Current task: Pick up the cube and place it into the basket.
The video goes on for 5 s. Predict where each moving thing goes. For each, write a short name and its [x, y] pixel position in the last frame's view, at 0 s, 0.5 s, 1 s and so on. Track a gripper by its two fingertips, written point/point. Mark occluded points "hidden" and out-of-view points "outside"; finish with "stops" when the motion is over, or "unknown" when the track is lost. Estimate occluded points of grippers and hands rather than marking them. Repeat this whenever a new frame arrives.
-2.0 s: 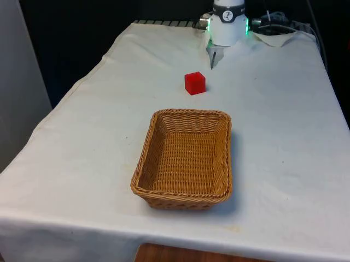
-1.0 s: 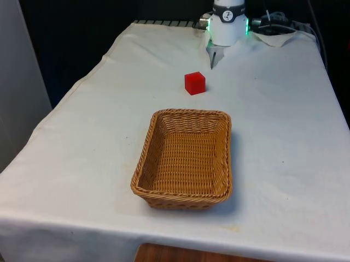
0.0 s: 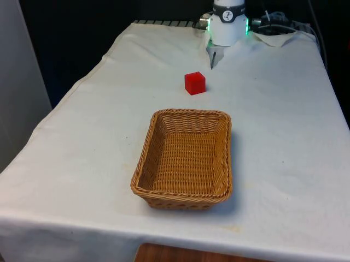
black robot gripper: outside outside outside outside [212, 11]/[243, 8] [211, 15]/[243, 10] [209, 20]/[241, 15] [206, 25]/[237, 20] [203, 30]/[234, 24] [200, 35]/[231, 29] [199, 39]/[229, 33]

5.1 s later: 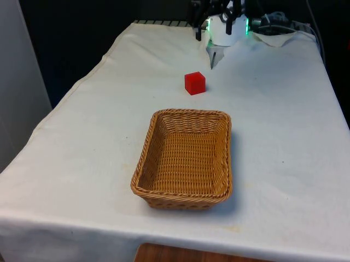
black robot gripper: [199, 40]/[229, 34] [194, 48]/[224, 42] [189, 57]/[218, 51] [186, 62]/[215, 56] [186, 64]/[215, 58] [186, 70]/[214, 64] [185, 76]/[213, 70] [184, 81]/[211, 76] [183, 86]/[210, 82] stops

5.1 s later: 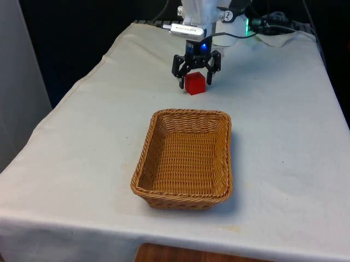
red cube: [195, 83] [195, 83] [195, 83] [195, 82] [196, 73] [196, 64] [196, 56] [197, 46] [199, 39] [199, 28] [200, 21]
black robot gripper: [182, 88]/[209, 84] [182, 88]/[209, 84] [184, 89]/[207, 85] [186, 90]/[204, 86] [186, 80]/[205, 76] [186, 73]/[205, 68] [186, 65]/[206, 60] [186, 56]/[207, 50] [188, 49]/[208, 43] [189, 38]/[209, 33] [188, 31]/[211, 26]

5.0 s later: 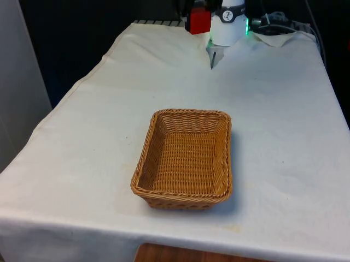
red cube: [200, 21] [201, 21] [203, 21] [204, 24] [204, 27] [204, 31] [205, 39] [207, 51] [209, 63] [210, 76] [208, 93]
black robot gripper: [188, 31]/[211, 26] [189, 31]/[213, 27] [190, 31]/[215, 28] [191, 33]/[216, 31] [191, 37]/[216, 35] [190, 41]/[216, 41] [191, 48]/[217, 49] [193, 60]/[219, 61] [195, 72]/[222, 74] [196, 85]/[223, 87] [194, 101]/[221, 104]

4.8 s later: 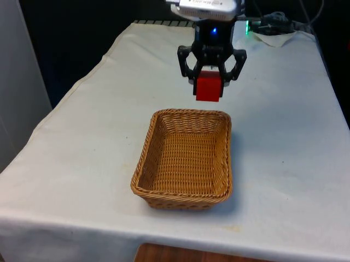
red cube: [209, 86] [206, 103] [194, 113] [192, 119] [190, 133] [189, 141] [189, 144] stops
black robot gripper: [195, 94]/[221, 97] [192, 111]/[219, 114] [181, 120]/[207, 124] [179, 126]/[205, 130] [177, 140]/[203, 145] [177, 147]/[202, 152] [172, 141]/[205, 147] [167, 135]/[208, 142] [166, 126]/[208, 133] [165, 117]/[209, 123] [167, 102]/[211, 108]

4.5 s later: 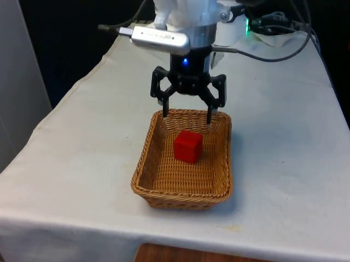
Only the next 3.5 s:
black robot gripper: [165, 117]/[209, 123] [167, 102]/[211, 108] [168, 87]/[212, 92] [171, 73]/[215, 77] [174, 59]/[217, 61] [177, 45]/[219, 46] [185, 37]/[227, 36] [194, 32]/[235, 30]

